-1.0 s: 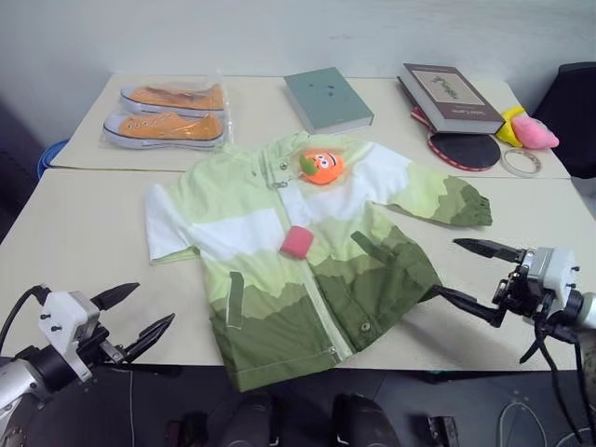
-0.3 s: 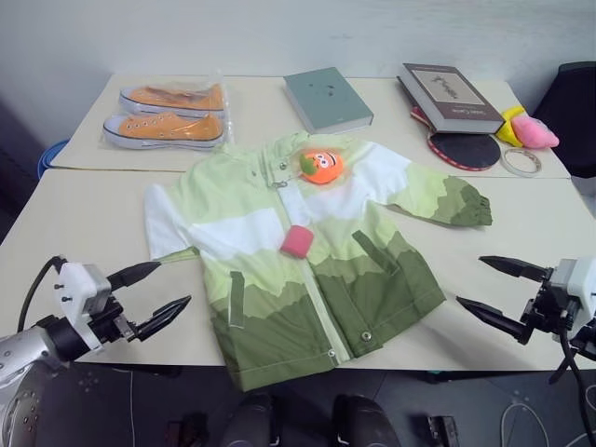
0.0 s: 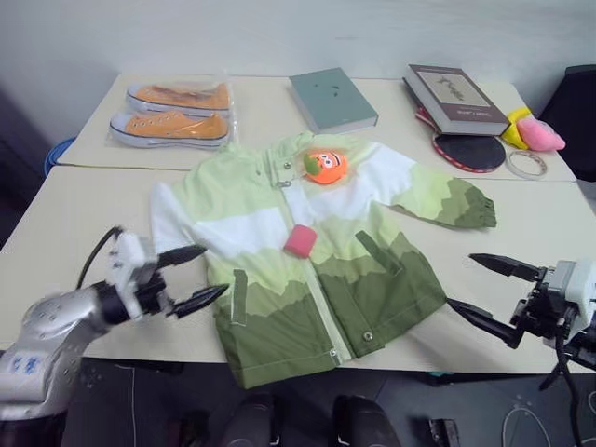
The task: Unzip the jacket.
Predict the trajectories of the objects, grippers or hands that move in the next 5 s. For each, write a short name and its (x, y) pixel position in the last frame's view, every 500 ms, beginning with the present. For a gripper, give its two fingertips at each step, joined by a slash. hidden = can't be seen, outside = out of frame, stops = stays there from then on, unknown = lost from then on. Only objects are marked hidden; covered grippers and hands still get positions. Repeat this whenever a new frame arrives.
pink block: (297, 242) (302, 239) (294, 237) (80, 229) (50, 277) hidden hidden (46, 279) stops
green and white jacket: (303, 248) (303, 248) (303, 248) (303, 248) (303, 248) (300, 248) (304, 247) (315, 244) (325, 242) (322, 242) (336, 247)
orange cartoon zipper charm: (321, 167) (321, 167) (321, 167) (321, 167) (321, 167) (319, 166) (318, 164) (321, 160) (333, 159) (330, 158) (321, 167)
left gripper: (207, 249)/(230, 285) (304, 216)/(324, 244) (307, 224)/(319, 237) (79, 210)/(100, 207) (32, 232)/(76, 223) (116, 215)/(150, 240) (160, 220)/(186, 253) (171, 222)/(196, 252) (163, 167)/(196, 179) (191, 196)/(211, 201) (213, 243)/(213, 247)
right gripper: (468, 255)/(445, 299) (431, 252)/(407, 298) (430, 256)/(403, 300) (366, 232)/(347, 282) (373, 241)/(358, 286) (426, 286)/(407, 309) (449, 266)/(446, 276) (500, 230)/(498, 258) (447, 261)/(426, 284) (448, 277)/(426, 292) (471, 260)/(470, 264)

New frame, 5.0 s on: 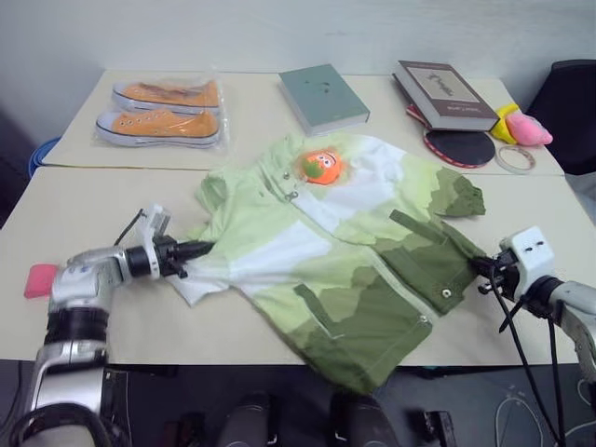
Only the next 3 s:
green and white jacket: (336, 247) (359, 270) (360, 272) (354, 272) stops
orange cartoon zipper charm: (321, 167) (320, 196) (319, 197) (313, 198) (332, 201) (434, 217) (535, 233)
left gripper: (213, 243)/(213, 247) (263, 322)/(263, 327) (238, 309)/(246, 329) (218, 238)/(230, 278) (257, 220)/(268, 260) (263, 224)/(274, 261) (269, 227)/(280, 262)
right gripper: (471, 260)/(470, 264) (493, 218)/(491, 225) (487, 218)/(465, 234) (384, 199)/(365, 227) (335, 185)/(314, 204) (436, 204)/(419, 222) (537, 223)/(525, 240)

